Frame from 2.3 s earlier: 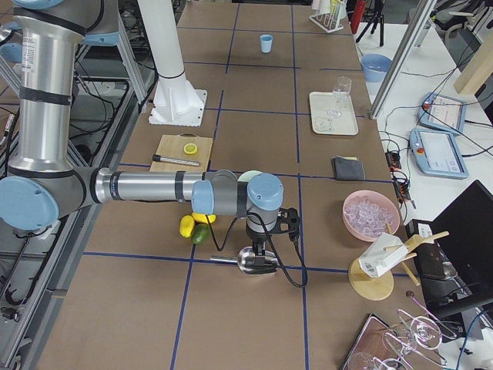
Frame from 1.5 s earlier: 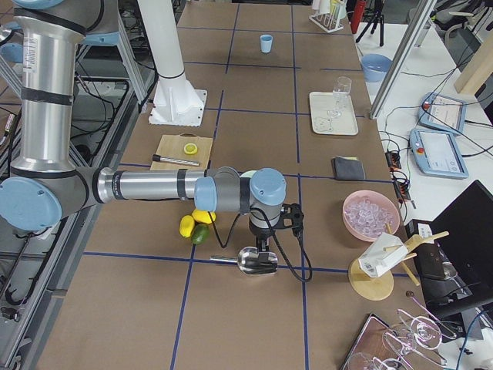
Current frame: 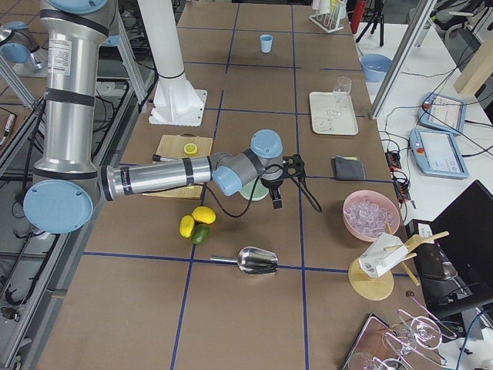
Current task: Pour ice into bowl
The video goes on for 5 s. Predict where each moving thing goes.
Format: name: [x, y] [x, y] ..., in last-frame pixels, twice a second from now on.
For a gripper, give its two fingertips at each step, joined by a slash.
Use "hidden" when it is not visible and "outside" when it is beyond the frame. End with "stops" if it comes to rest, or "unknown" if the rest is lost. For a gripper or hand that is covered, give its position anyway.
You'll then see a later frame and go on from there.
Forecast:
light green bowl: [253, 186] [254, 186] [255, 186] [256, 180] [261, 155] [265, 129] [267, 102] [267, 93] stops
robot's right gripper: [272, 184]/[277, 205] [261, 182]/[263, 202] [254, 190]/[255, 206] [253, 191]/[254, 195] [256, 171]/[256, 172] [267, 136]/[267, 137] [267, 108]/[267, 108] [268, 98]/[268, 99] [266, 104]/[266, 104] [272, 96]/[271, 103] [284, 93]/[283, 106]

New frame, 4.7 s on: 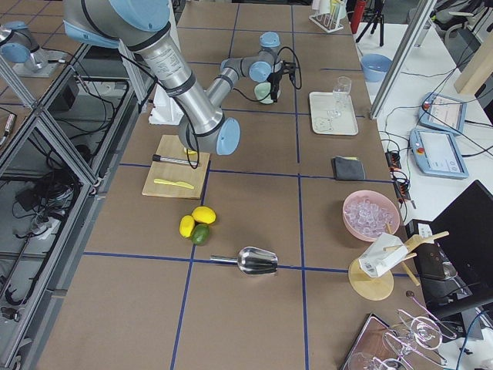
robot's left gripper: outside outside outside outside outside/[286, 2] [288, 10]/[282, 15] [277, 12]/[273, 18] [271, 19]/[268, 25] [265, 27]/[262, 33] [263, 35]/[261, 42] [264, 38]/[261, 45]
robot's right gripper: [277, 91]/[275, 102] [286, 98]/[287, 112] [300, 131]/[306, 147] [307, 182]/[318, 202] [296, 209]/[305, 232] [288, 213]/[295, 238] [285, 216]/[292, 241] [282, 218]/[289, 243] stops

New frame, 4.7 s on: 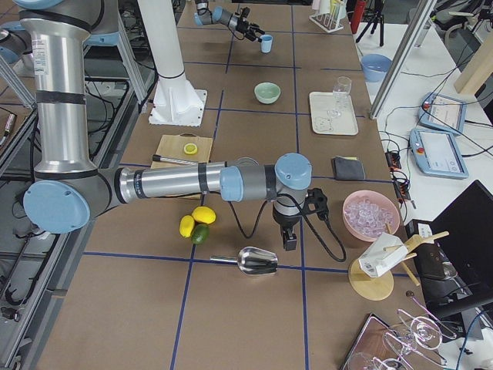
light blue cup: [266, 43] [266, 43] [266, 43] [266, 43] [267, 43] [267, 43] [267, 43] [269, 42] [271, 40] [273, 47] [276, 54]
robot's left gripper: [263, 36]/[261, 43] [264, 38]/[261, 46] [264, 40]/[261, 47] [265, 41]/[263, 48] [269, 42]/[267, 49] [269, 44]/[268, 52] [270, 46]/[269, 53] [270, 48]/[268, 53] [276, 45]/[272, 52] [281, 49]/[276, 58] [284, 58]/[279, 68]
robot's right gripper: [280, 220]/[287, 246] [281, 220]/[287, 246] [281, 221]/[287, 246] [281, 221]/[287, 246] [281, 221]/[287, 246] [281, 221]/[287, 246] [281, 220]/[288, 246] [282, 220]/[288, 246] [280, 223]/[286, 250] [265, 238]/[268, 265] [260, 242]/[261, 270]

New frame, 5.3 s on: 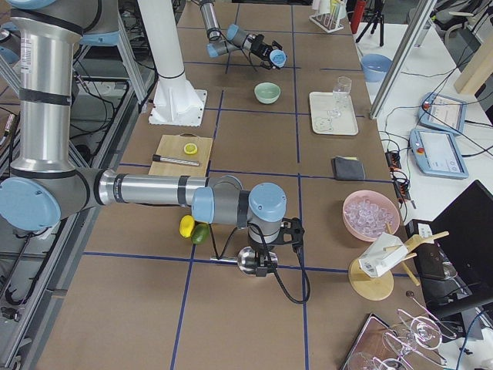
light blue cup: [277, 59] [274, 63] [270, 68] [269, 71] [270, 70] [272, 67] [275, 65] [281, 55] [288, 42] [293, 32] [287, 31]
robot's left gripper: [285, 60]/[279, 70] [286, 61]/[280, 72] [280, 64]/[276, 74] [277, 67]/[274, 77] [278, 67]/[275, 74] [279, 67]/[277, 73] [281, 64]/[279, 70] [292, 55]/[288, 65] [304, 44]/[298, 55] [300, 35]/[293, 44] [292, 31]/[288, 37]

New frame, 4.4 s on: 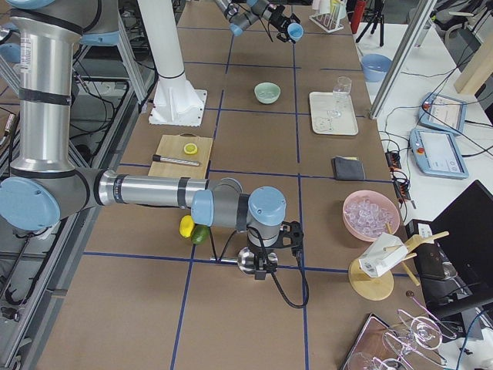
light blue cup: [294, 32] [289, 31] [283, 30] [278, 30] [275, 34] [272, 37] [269, 40] stops
robot's left gripper: [302, 36]/[295, 45] [293, 32]/[289, 39] [288, 27]/[286, 32] [280, 36]/[279, 41] [276, 42]/[274, 47] [273, 43]/[272, 49] [272, 45]/[271, 50] [271, 45]/[270, 52] [271, 44]/[269, 51] stops

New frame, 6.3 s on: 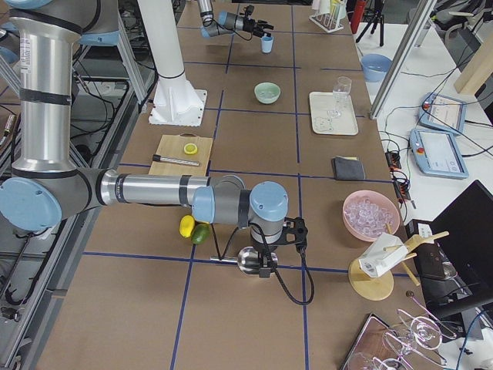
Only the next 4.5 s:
robot's left gripper: [272, 31]/[270, 38] [278, 30]/[273, 38] [291, 23]/[284, 34] [303, 3]/[297, 14] outside/[290, 3] outside/[275, 2] stops
robot's right gripper: [263, 243]/[264, 271] [263, 243]/[263, 271] [263, 243]/[264, 271] [263, 241]/[264, 270] [266, 231]/[268, 259] [267, 193]/[272, 218] [265, 139]/[270, 160] [262, 99]/[263, 116] [269, 87]/[268, 100] [271, 92]/[270, 103]

